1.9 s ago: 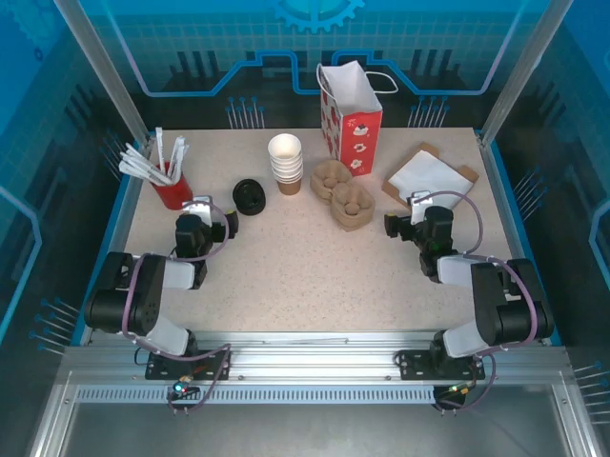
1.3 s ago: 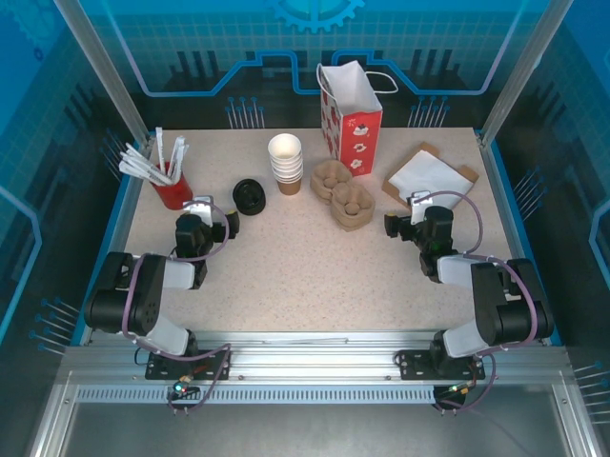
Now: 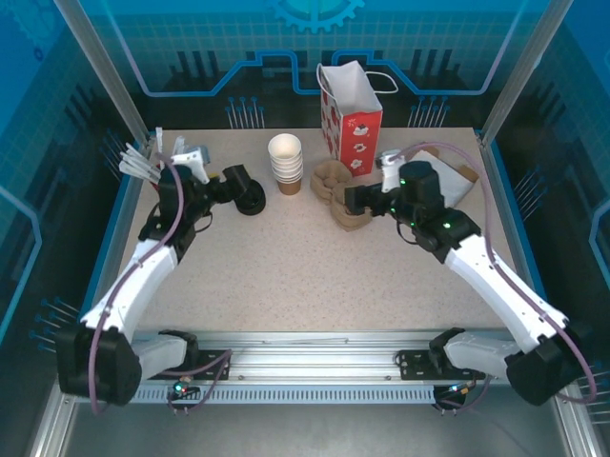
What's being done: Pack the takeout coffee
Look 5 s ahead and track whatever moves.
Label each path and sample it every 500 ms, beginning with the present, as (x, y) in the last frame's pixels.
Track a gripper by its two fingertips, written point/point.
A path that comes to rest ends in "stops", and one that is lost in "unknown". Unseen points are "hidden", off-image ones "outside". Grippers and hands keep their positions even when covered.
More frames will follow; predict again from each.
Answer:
white paper cup: (286, 154) (287, 154) (287, 155) (287, 155) (287, 156) (286, 153) (287, 142) (286, 142) (301, 229) (310, 254) (314, 256)
robot's left gripper: (218, 176)/(243, 169) (247, 155)/(266, 153) (261, 152)/(273, 151) (267, 149)/(272, 149) (269, 149)/(272, 149) (269, 147)/(271, 146) (270, 137)/(270, 137) (264, 123)/(265, 123) (286, 228)/(286, 228) (299, 244)/(300, 244) (291, 237)/(305, 242)
robot's right gripper: (350, 188)/(383, 180) (312, 230)/(336, 214) (317, 243)/(338, 230) (319, 234)/(340, 222) (318, 234)/(339, 222) (318, 232)/(339, 220) (319, 230)/(340, 217) (327, 215)/(352, 201) (354, 229)/(382, 216) (353, 235)/(380, 224) (350, 237)/(377, 225)

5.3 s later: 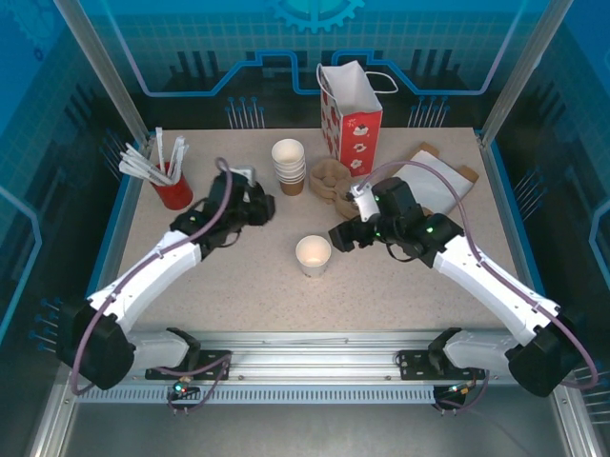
black plastic lid: (249, 194) (249, 194) (249, 194) (248, 190) (246, 186) (258, 184) (272, 182) (284, 181) stops
robot's left gripper: (251, 203)/(270, 203) (223, 201)/(239, 197) (229, 192)/(239, 190) (231, 192)/(236, 192) (232, 192)/(234, 192) (234, 184)/(236, 183) (276, 184)/(277, 184) (288, 185)/(288, 184) stops
robot's right gripper: (333, 232)/(359, 216) (314, 233)/(339, 217) (314, 234)/(339, 219) (314, 235)/(338, 220) (314, 235)/(338, 220) (317, 226)/(341, 211) (298, 188)/(311, 176) (290, 181)/(295, 168) (288, 181)/(291, 170) (289, 184)/(293, 174) (289, 184)/(293, 175)

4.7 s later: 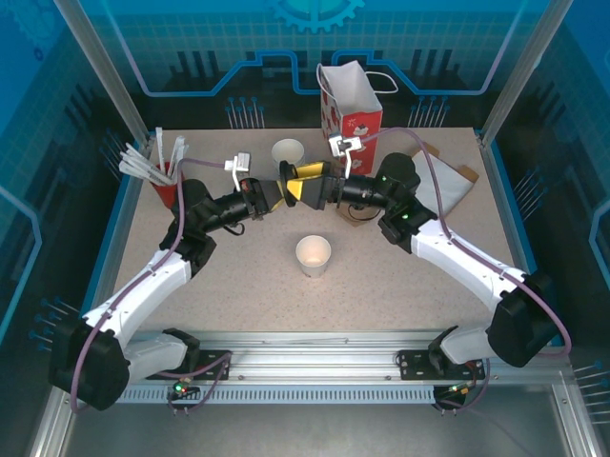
black plastic lid: (288, 184) (287, 184) (287, 185) (305, 198) (322, 216) (318, 230) (315, 245) (313, 251) stops
robot's left gripper: (292, 187)/(292, 187) (292, 188)/(292, 187) (291, 187)/(291, 187) (284, 194)/(286, 188) (247, 219)/(264, 213) (240, 221)/(258, 217) stops
robot's right gripper: (290, 184)/(294, 173) (289, 184)/(293, 176) (289, 183)/(293, 176) (310, 180)/(318, 175) (311, 240)/(330, 229) (308, 250)/(326, 237) (306, 252)/(324, 238) (302, 252)/(321, 237) stops

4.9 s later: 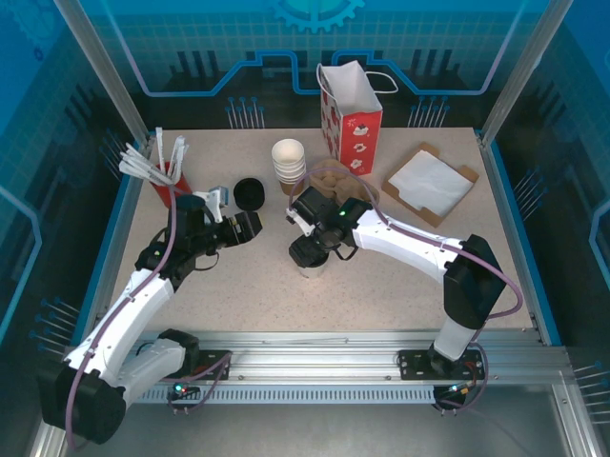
robot's left gripper: (241, 225)/(260, 220) (242, 227)/(260, 222) (243, 229)/(261, 224) (244, 230)/(262, 225) (244, 230)/(262, 225) (246, 235)/(264, 229) (246, 235)/(264, 229) (250, 237)/(268, 232) (282, 251)/(299, 250) (291, 253)/(303, 253) (292, 252)/(302, 252)
robot's right gripper: (300, 256)/(320, 241) (301, 257)/(320, 242) (301, 258)/(320, 244) (301, 262)/(321, 248) (303, 263)/(322, 249) (299, 264)/(319, 248) (299, 267)/(322, 248) (302, 264)/(325, 245) (319, 264)/(339, 254) (319, 263)/(335, 255) (315, 263)/(329, 257)

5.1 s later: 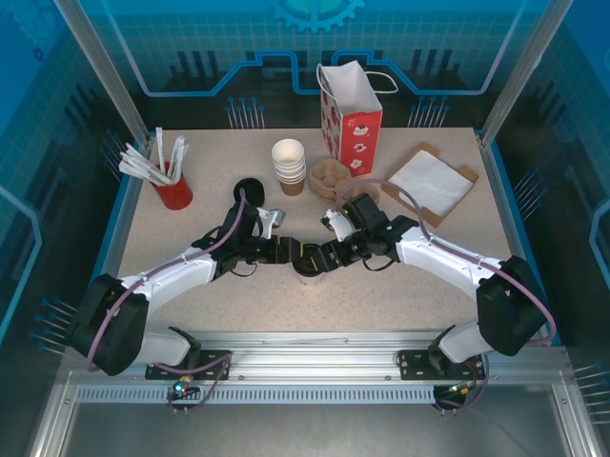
white paper cup: (310, 266) (310, 266) (310, 266) (307, 264) (294, 257) (279, 246) stops
black plastic lid: (310, 261) (310, 261) (310, 261) (307, 259) (294, 252) (278, 241) stops
robot's left gripper: (291, 252)/(303, 251) (288, 236)/(304, 234) (256, 231)/(274, 226) (242, 229)/(260, 222) (241, 228)/(259, 221) (228, 227)/(248, 219) (241, 222)/(262, 216) (275, 199)/(299, 200) stops
robot's right gripper: (315, 262)/(330, 256) (316, 255)/(339, 243) (311, 281)/(335, 257) (310, 286)/(329, 262) (300, 276)/(316, 255) (275, 259)/(293, 237) (297, 224)/(321, 200) (339, 184)/(361, 172) (337, 184)/(351, 175) (337, 189)/(349, 181) (338, 189)/(350, 181)

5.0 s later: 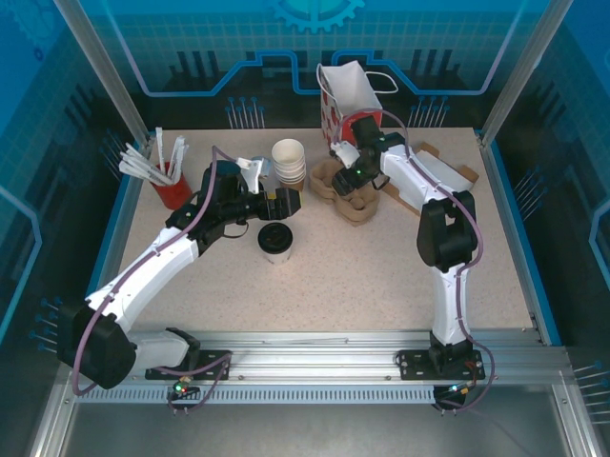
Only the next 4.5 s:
brown pulp cup carrier: (344, 189) (344, 189) (343, 189) (344, 187) (346, 183) (350, 180) (344, 221) (333, 259) (326, 264) (326, 264)
robot's left gripper: (276, 197)/(301, 198) (277, 198)/(301, 198) (277, 198)/(302, 199) (278, 199)/(303, 200) (278, 201)/(303, 202) (276, 202)/(301, 203) (255, 209)/(281, 210) (251, 213)/(278, 214) (251, 213)/(278, 214) (264, 199)/(290, 200)
robot's right gripper: (338, 189)/(350, 181) (337, 190)/(348, 182) (337, 192)/(348, 183) (340, 190)/(349, 183) (342, 188)/(349, 183) (346, 174)/(353, 169) (341, 224)/(349, 218) (328, 260)/(338, 255) (316, 260)/(331, 252) (355, 157)/(382, 152)

